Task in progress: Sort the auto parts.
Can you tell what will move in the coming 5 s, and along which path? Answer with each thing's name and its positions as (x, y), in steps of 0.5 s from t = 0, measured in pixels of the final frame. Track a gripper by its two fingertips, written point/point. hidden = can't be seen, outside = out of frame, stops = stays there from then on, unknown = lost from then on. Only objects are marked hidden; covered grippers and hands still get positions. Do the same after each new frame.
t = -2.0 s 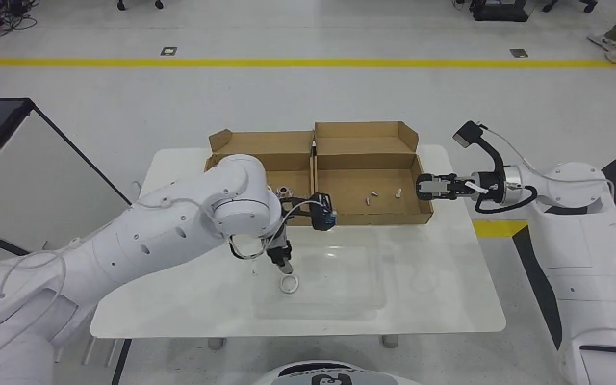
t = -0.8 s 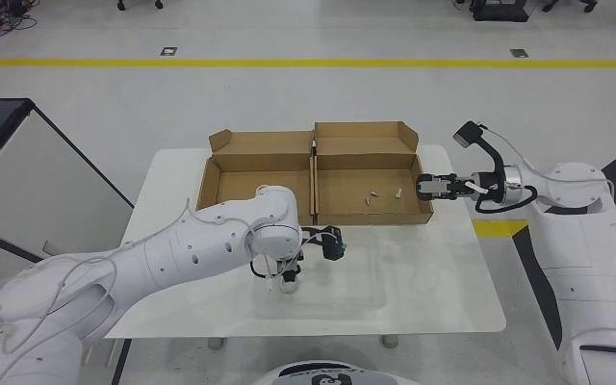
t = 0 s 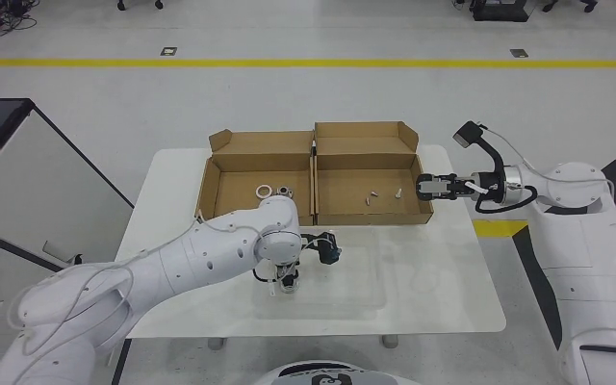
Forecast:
silver metal ring: (290, 284) (290, 284) (290, 285) (298, 276) (311, 260) (314, 233) (321, 212) (310, 195) (276, 182) (223, 167) (220, 162)
robot's left gripper: (287, 263)/(290, 289) (289, 264)/(291, 288) (289, 271)/(290, 286) (301, 267)/(301, 268) (313, 254)/(313, 254) (314, 227)/(314, 227) (326, 202)/(326, 202) (319, 178)/(319, 178) (302, 165)/(302, 166) (251, 144)/(250, 145) (256, 140)/(255, 141)

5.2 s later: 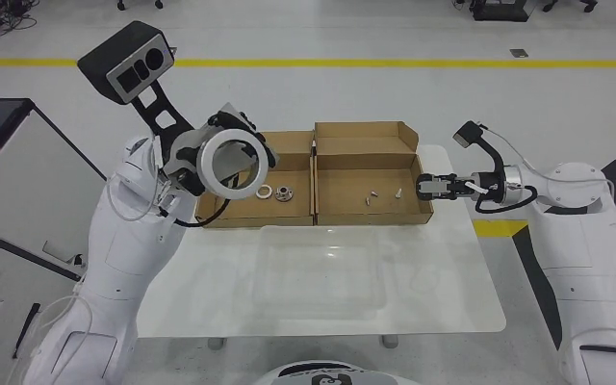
silver metal ring: (233, 164) (191, 145) (209, 146) (164, 126) (241, 151) (212, 142) (207, 141) (207, 141) (207, 141) (207, 141) (224, 139)
robot's left gripper: (259, 141)/(258, 142) (159, 91)/(157, 92) (269, 140)/(269, 141) (167, 88)/(165, 89) (273, 135)/(272, 136) (231, 116)/(230, 117) stops

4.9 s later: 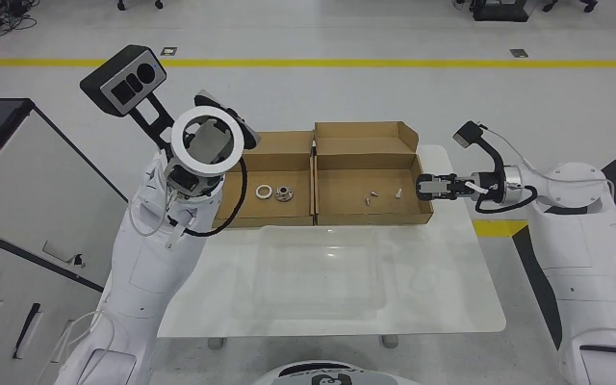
silver metal ring: (207, 141) (291, 133) (291, 152) (292, 180) (285, 183) (274, 174) (238, 170) (237, 183) (237, 194) stops
robot's left gripper: (231, 116)/(230, 117) (303, 118)/(303, 119) (293, 146)/(294, 146) (287, 178)/(287, 179) (281, 180)/(282, 181) (269, 173)/(269, 173) (231, 169)/(232, 170) (229, 184)/(230, 184) (230, 190)/(230, 190) (214, 179)/(247, 192) (228, 149)/(270, 164)

